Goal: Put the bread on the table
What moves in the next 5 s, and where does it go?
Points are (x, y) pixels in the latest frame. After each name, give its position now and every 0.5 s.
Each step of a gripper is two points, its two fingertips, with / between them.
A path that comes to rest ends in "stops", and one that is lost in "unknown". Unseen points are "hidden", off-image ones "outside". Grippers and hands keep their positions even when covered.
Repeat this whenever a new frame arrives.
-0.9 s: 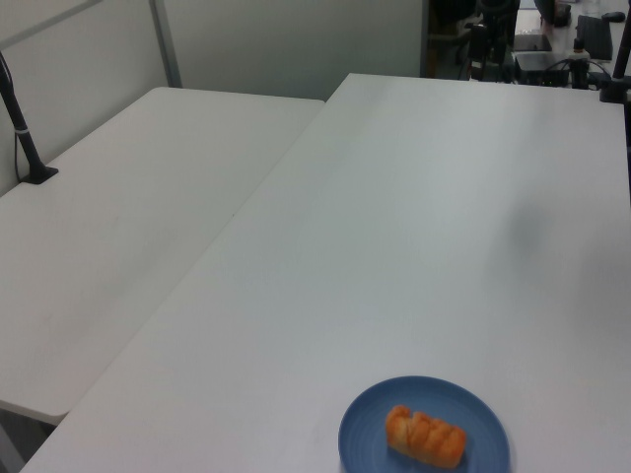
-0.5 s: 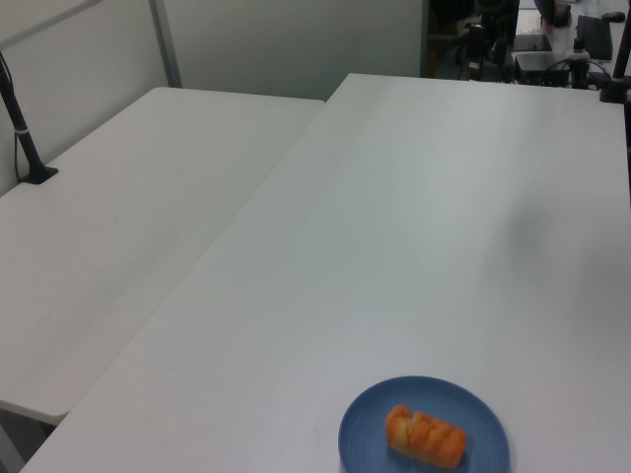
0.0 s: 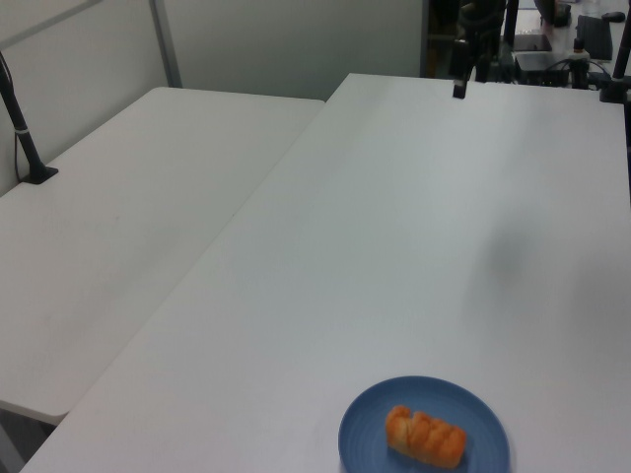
bread roll: (426, 437) (426, 437) (426, 437) (426, 437) (425, 437) (414, 429) (421, 329) (441, 183) (458, 114) (473, 156) (480, 192)
gripper: (477, 84)/(457, 100) (458, 144)/(437, 164) (450, 273)/(426, 303) (438, 384)/(415, 428) (432, 419)/(412, 456) (416, 429)/(412, 436) (417, 333)/(414, 337) (446, 173)/(443, 176) (466, 94)/(464, 96) (474, 147)/(472, 149) (481, 193)/(479, 197)

